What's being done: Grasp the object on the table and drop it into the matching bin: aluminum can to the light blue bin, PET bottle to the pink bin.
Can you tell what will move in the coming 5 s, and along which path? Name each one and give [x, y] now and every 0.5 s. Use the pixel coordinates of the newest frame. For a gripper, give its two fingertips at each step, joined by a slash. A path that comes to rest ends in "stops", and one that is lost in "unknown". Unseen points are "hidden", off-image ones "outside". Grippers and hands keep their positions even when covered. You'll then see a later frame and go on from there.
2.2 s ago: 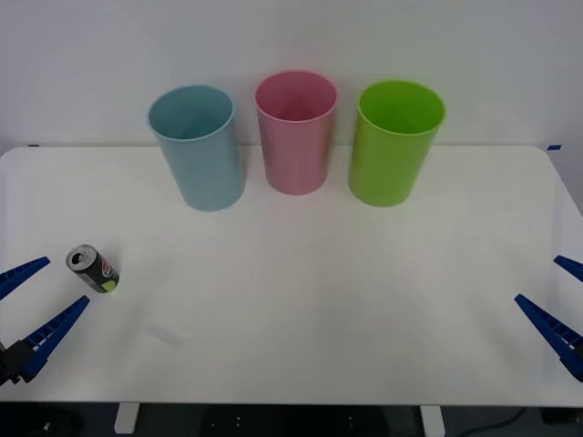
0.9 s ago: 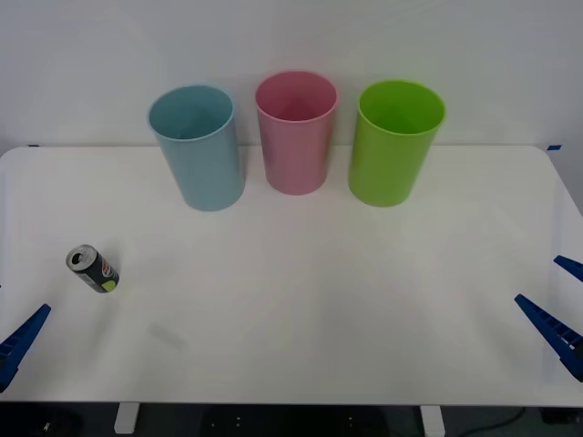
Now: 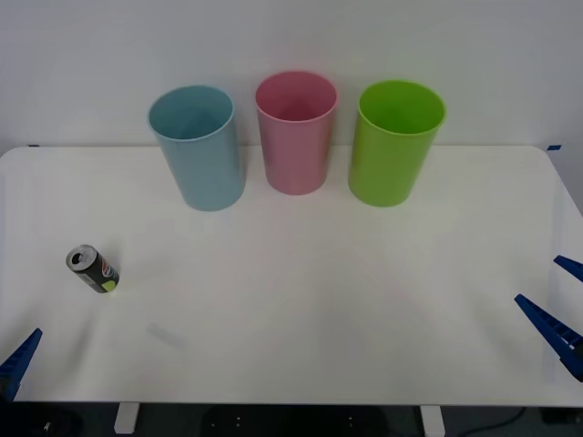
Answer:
robot's left gripper: [33, 331]/outside [39, 340]/outside [61, 335]/[3, 327] [84, 323]/[29, 317] [98, 312]/[45, 306] [113, 298]/[62, 294] [111, 282]/[59, 281] [118, 268]/[68, 268] [123, 262]/[75, 262] [110, 262]/[89, 262] [102, 257]/[99, 257]

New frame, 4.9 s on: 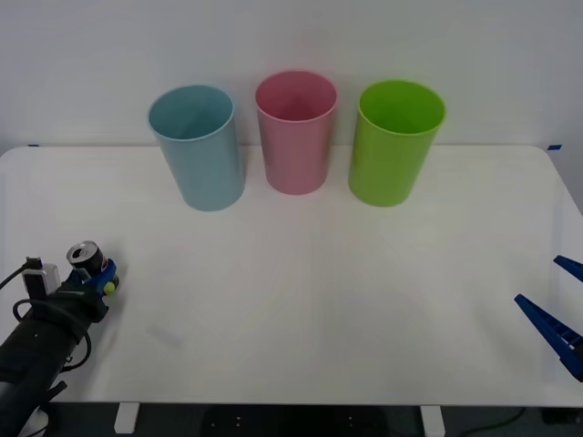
black Pepsi can: [93, 268] [88, 250] [78, 224] [83, 184] [94, 138] [115, 100] [158, 76] [179, 68] hidden hidden hidden
robot's left gripper: [102, 260]/[99, 260] [98, 241]/[95, 241] [91, 217]/[88, 216] [78, 177]/[75, 177] [85, 125]/[81, 125] [134, 85]/[130, 84] [170, 69]/[167, 69] [190, 62]/[187, 62] [194, 63]/[189, 62] [214, 67]/[170, 56] [208, 71]/[162, 63]

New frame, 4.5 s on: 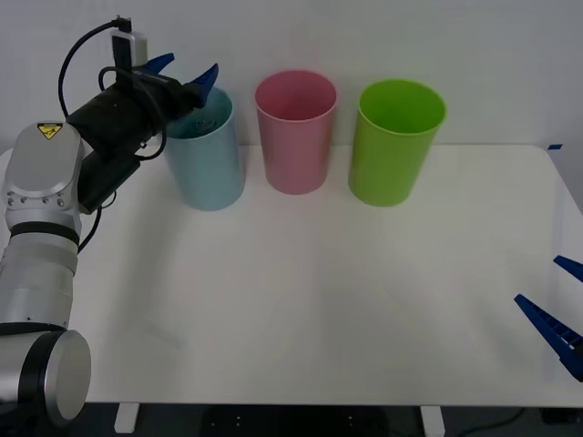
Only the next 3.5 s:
robot's left gripper: [212, 66]/[172, 56] [209, 72]/[163, 63] [182, 74]/[137, 66] [135, 116]/[93, 95] [80, 182]/[37, 154] [43, 240]/outside [39, 271]/outside [46, 276]/[2, 243]

